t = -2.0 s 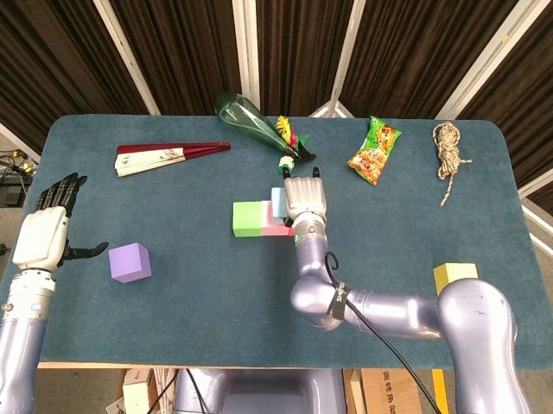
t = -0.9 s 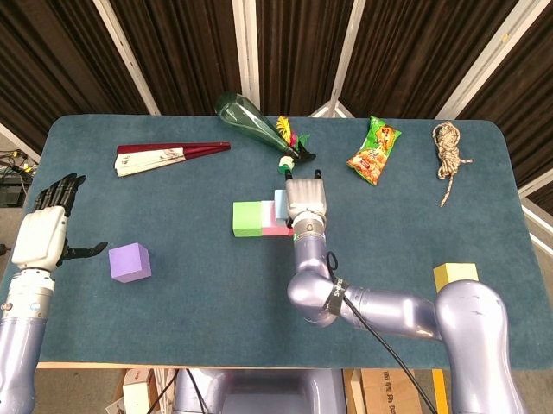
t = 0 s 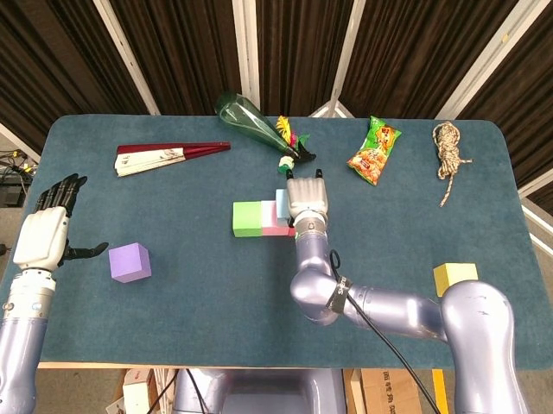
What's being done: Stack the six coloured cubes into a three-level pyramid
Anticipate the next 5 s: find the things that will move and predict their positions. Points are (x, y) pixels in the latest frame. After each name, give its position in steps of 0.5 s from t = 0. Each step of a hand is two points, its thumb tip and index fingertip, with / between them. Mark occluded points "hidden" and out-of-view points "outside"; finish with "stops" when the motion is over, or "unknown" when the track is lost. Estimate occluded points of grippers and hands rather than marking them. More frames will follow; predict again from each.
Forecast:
left robot hand: (107, 244)/(86, 178) (108, 245)/(87, 179) (107, 245)/(86, 179) (107, 245)/(86, 179) (107, 245)/(86, 179) (114, 251)/(97, 186) (103, 272)/(90, 210) (96, 278)/(88, 220) (109, 280)/(103, 225) (120, 280)/(116, 226) (129, 272)/(126, 222)
right robot hand: (290, 223)/(289, 171) (292, 224)/(290, 172) (292, 226)/(290, 176) (290, 230)/(286, 179) (316, 224)/(311, 168) (388, 223)/(397, 168) (426, 236)/(444, 184) (432, 240)/(452, 190) (430, 241)/(449, 190) stops

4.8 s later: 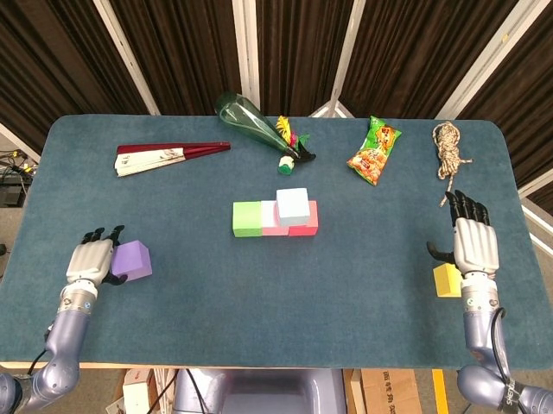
purple cube: (131, 260) (140, 248) (179, 217) (224, 204) (246, 205) (255, 207) (261, 209) stops
left robot hand: (126, 276)/(123, 227) (134, 263)/(132, 213) (172, 234)/(176, 179) (218, 220)/(226, 167) (241, 220)/(250, 168) (251, 221)/(259, 170) (256, 222)/(266, 172) stops

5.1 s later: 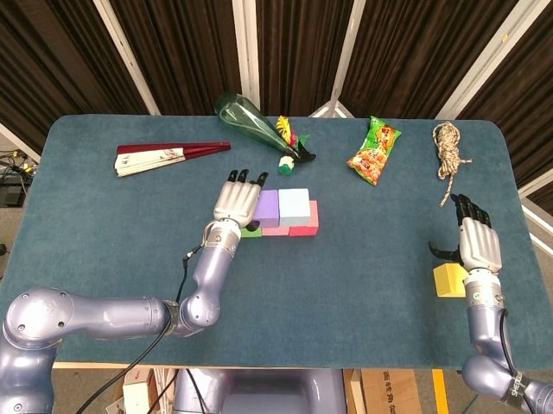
yellow cube: (456, 279) (456, 279) (456, 279) (456, 279) (456, 279) (456, 279) (454, 279) (447, 276) (429, 255) (384, 219) (330, 201)
left robot hand: (258, 223)/(267, 173) (252, 230)/(262, 175) (242, 226)/(251, 170) (178, 233)/(176, 168) (121, 252)/(107, 185) (116, 254)/(101, 187) (119, 256)/(104, 190) (119, 256)/(104, 189) (118, 255)/(102, 188) (115, 253)/(97, 185) (109, 248)/(90, 181)
right robot hand: (429, 243)/(452, 195) (429, 243)/(452, 195) (429, 244)/(451, 196) (429, 247)/(449, 198) (444, 268)/(456, 216) (457, 302)/(462, 249) (458, 303)/(458, 254) (450, 294)/(449, 254) (431, 271)/(430, 234) (388, 237)/(387, 197) (334, 219)/(329, 175)

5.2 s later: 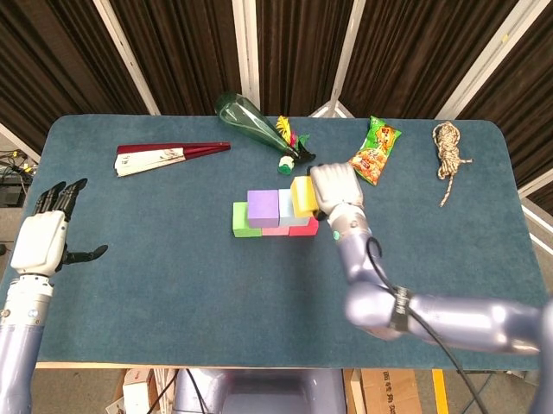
yellow cube: (312, 197) (302, 180) (289, 190) (282, 194) (278, 195) (281, 194) (284, 194) stops
left robot hand: (106, 247)/(86, 179) (101, 241)/(77, 173) stops
right robot hand: (315, 214)/(310, 170) (302, 197)/(294, 155) (288, 206)/(284, 163) (282, 210)/(281, 167) (279, 210)/(278, 167) (283, 209)/(281, 166) (285, 210)/(282, 166) (288, 210)/(284, 167) (289, 211)/(286, 167) (287, 212)/(283, 163) (296, 212)/(291, 157)

